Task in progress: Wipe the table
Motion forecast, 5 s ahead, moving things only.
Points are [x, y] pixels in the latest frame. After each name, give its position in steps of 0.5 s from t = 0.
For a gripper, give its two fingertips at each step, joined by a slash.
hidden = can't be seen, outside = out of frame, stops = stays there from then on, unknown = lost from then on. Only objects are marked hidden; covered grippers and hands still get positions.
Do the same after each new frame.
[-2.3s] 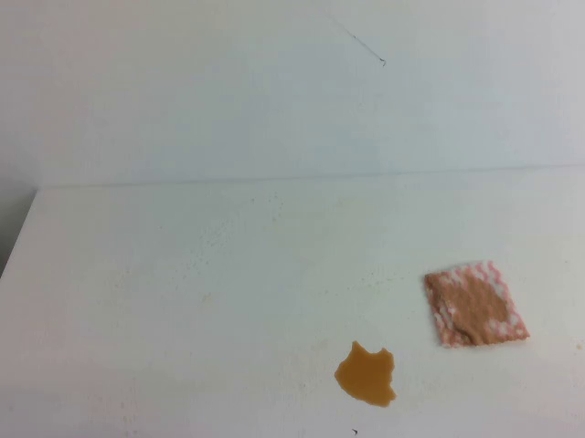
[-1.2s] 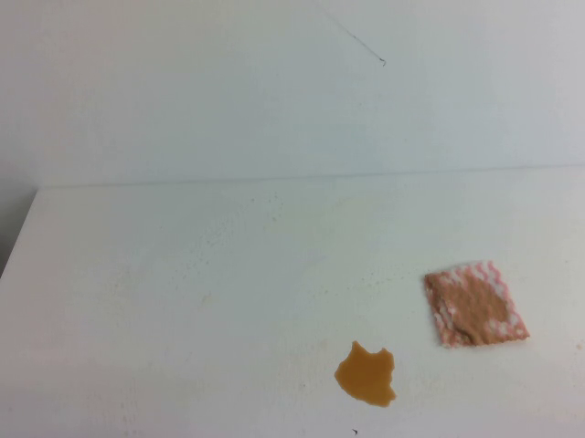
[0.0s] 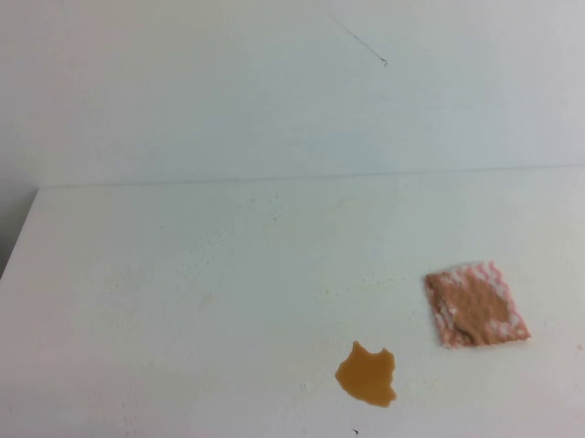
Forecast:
stained pink and white cloth: [475, 306] [475, 306] [475, 306] [475, 306] [472, 305] [448, 313] [384, 368] [361, 397] [410, 355] [459, 313] [451, 378]
black robot gripper: outside outside [579, 323]/[583, 319] [484, 312]/[507, 309] [466, 313]/[480, 312] [434, 325]/[442, 326] [368, 384]/[377, 386] [344, 410]/[354, 413] [396, 359]/[406, 361] [448, 308]/[457, 308] outside

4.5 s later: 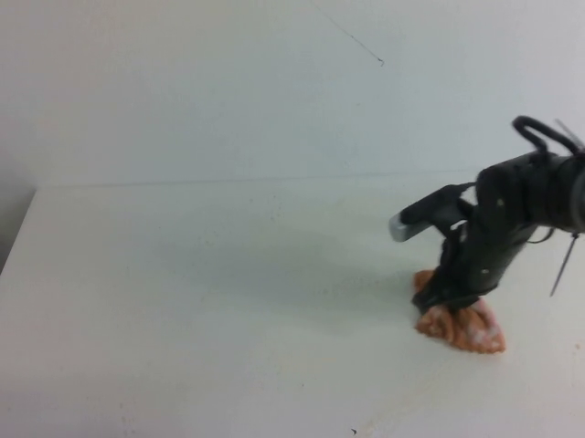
stained pink and white cloth: [459, 313] [451, 378] [470, 399] [476, 289] [426, 279] [412, 294] stops
black robot gripper: [448, 308]/[457, 308] outside outside [463, 281]/[472, 280] [420, 249]/[444, 240] outside outside outside outside outside outside

